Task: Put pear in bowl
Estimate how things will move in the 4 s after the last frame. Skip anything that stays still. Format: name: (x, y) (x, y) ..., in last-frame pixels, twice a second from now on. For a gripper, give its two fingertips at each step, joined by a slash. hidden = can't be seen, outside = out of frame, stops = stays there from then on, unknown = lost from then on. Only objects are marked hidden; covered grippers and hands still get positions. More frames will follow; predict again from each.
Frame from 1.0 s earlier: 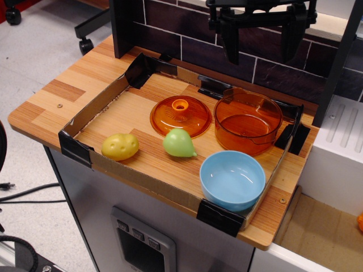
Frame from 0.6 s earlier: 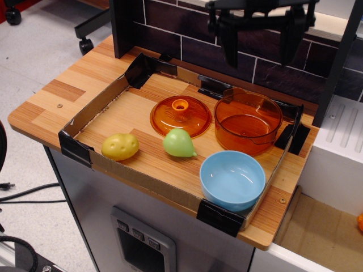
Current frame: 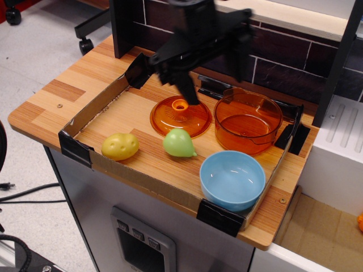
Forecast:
green toy pear: (179, 143) (179, 143) (179, 143) (179, 144) (181, 145) (182, 138) (202, 116) (213, 146) (225, 176)
black robot gripper: (195, 104)/(239, 81) (174, 123)/(209, 95) (161, 148)/(194, 121) (162, 161)/(194, 138) (172, 162)/(199, 143) (171, 153)/(199, 137) (189, 131)/(220, 116) (186, 135)/(225, 121) (183, 138)/(230, 126)

